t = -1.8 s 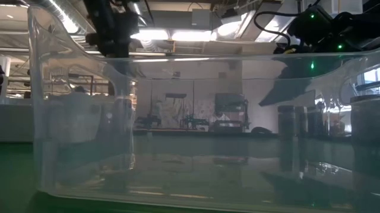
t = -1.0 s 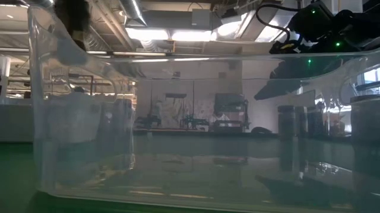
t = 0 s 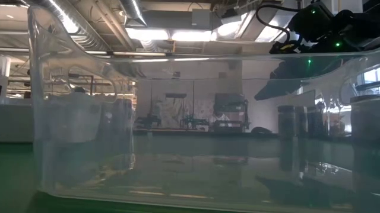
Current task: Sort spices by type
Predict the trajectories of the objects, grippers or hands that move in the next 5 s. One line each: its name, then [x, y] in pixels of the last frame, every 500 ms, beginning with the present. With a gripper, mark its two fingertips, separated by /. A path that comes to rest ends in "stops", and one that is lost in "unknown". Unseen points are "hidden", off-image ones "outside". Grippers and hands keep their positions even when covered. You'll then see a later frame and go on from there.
spice jar with reddish lid: [123, 126] [123, 126] [123, 126] [123, 126] [123, 126] [123, 126] [123, 126] [123, 126] [123, 126] [123, 126] [124, 115]
robot's left gripper: outside outside outside outside outside [96, 11]/outside [120, 42]/[135, 41] [128, 70]/[144, 69] [122, 92]/[138, 93] [117, 104]/[133, 108] [118, 105]/[129, 107]
robot's right gripper: [256, 98]/[262, 94] [256, 98]/[263, 94] [256, 98]/[263, 94] [256, 98]/[263, 94] [256, 98]/[263, 95] [254, 94]/[260, 91] [240, 63]/[245, 68] [241, 68]/[246, 71] [243, 72]/[247, 73] stops

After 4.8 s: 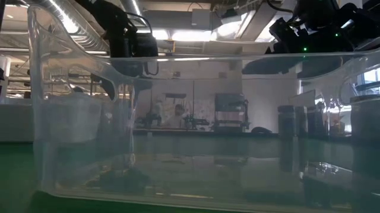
spice jar with reddish lid: [123, 126] [125, 98] [127, 69] [106, 26] hidden hidden hidden hidden hidden hidden hidden
robot's left gripper: [117, 106]/[129, 108] [123, 88]/[135, 89] [128, 57]/[139, 54] [116, 21]/[122, 7] outside outside outside outside outside outside [98, 24]/[109, 7]

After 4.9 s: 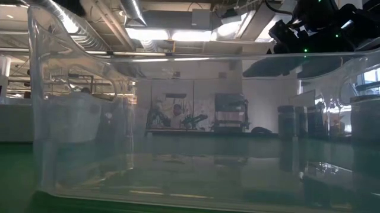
dark spice jar: [106, 128] [106, 128] [106, 128] [106, 128] [106, 128] [105, 119] [104, 79] [70, 30] [7, 4] hidden hidden
robot's left gripper: [83, 14]/outside [117, 56]/[132, 55] [108, 75]/[113, 79] [101, 92]/[104, 98] [98, 106]/[101, 110] [100, 105]/[102, 108] [113, 62]/[115, 61] [85, 16]/[83, 3] outside outside outside
robot's right gripper: [244, 75]/[247, 76] [245, 77]/[247, 76] [251, 89]/[250, 85] stops

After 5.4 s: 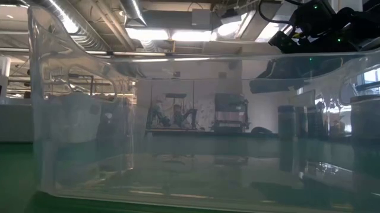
robot's left gripper: outside outside outside [90, 31]/[90, 28] [117, 39]/[123, 50] [114, 84]/[124, 90] [113, 88]/[125, 92] [104, 95]/[116, 97] [116, 95]/[124, 96] [115, 101]/[123, 102] [114, 101]/[122, 102]
robot's right gripper: [252, 91]/[251, 86] [252, 91]/[251, 86] [252, 91]/[251, 86] [252, 91]/[251, 86] [245, 80]/[250, 79] stops

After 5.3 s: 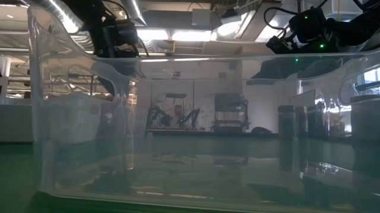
yellowish-brown spice jar: [120, 125] [120, 125] [120, 125] [121, 123] [124, 113] [127, 99] [130, 91] [125, 74] [121, 69] [98, 54] [36, 17]
robot's left gripper: [114, 96]/[122, 98] [113, 96]/[120, 97] [112, 102]/[119, 103] [114, 105]/[119, 106] [120, 90]/[125, 90] [124, 77]/[129, 76] [128, 73]/[131, 70] [121, 61]/[123, 57] [115, 54]/[116, 49] [96, 46]/[94, 35] [58, 14]/outside

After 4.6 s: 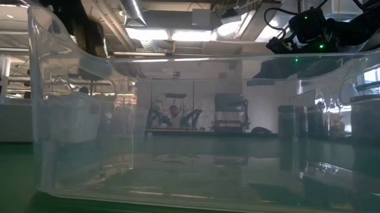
yellowish-brown spice jar: [92, 50] [21, 8] hidden hidden hidden hidden hidden hidden hidden hidden hidden
robot's left gripper: [89, 41]/[87, 25] [47, 4]/outside outside outside outside outside outside outside [90, 40]/[107, 45] [83, 78]/[98, 82] [77, 88]/[92, 92]
robot's right gripper: [248, 83]/[256, 82] [246, 93]/[254, 91] [241, 87]/[250, 88] [241, 86]/[250, 88] [241, 86]/[250, 88] [241, 86]/[250, 89] [241, 87]/[251, 89] [241, 86]/[250, 89] [241, 87]/[251, 89] [244, 96]/[252, 98] [244, 96]/[252, 97]

